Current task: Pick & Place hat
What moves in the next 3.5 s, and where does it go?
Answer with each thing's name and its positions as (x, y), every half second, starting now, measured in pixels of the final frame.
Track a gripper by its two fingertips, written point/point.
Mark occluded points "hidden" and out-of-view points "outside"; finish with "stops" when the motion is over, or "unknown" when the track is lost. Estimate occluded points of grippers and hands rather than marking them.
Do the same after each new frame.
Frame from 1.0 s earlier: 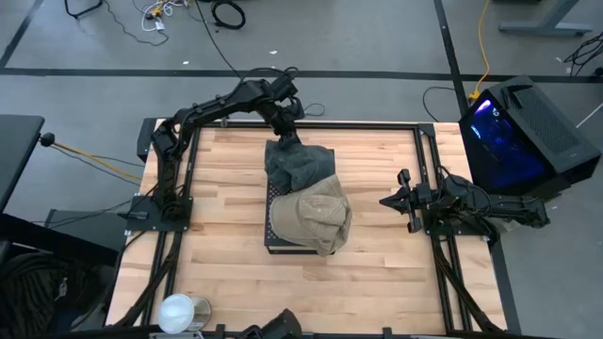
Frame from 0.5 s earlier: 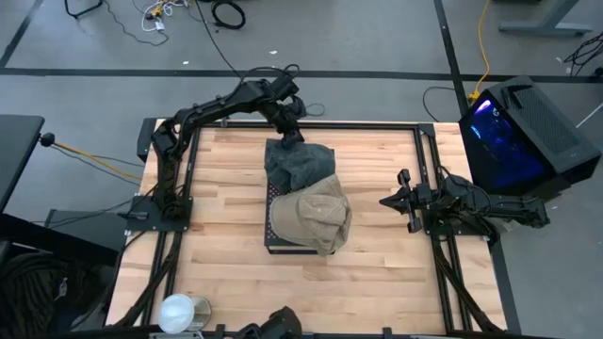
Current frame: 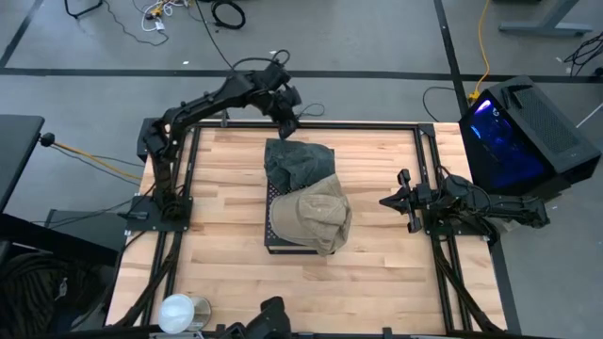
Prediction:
robot's left gripper: (300, 126)/(300, 126) (291, 112)/(291, 112) (272, 117)/(272, 117) (259, 158)/(259, 158) (257, 195)/(257, 195) (251, 213)/(251, 213) (243, 214)/(243, 214) (237, 216)/(237, 216)

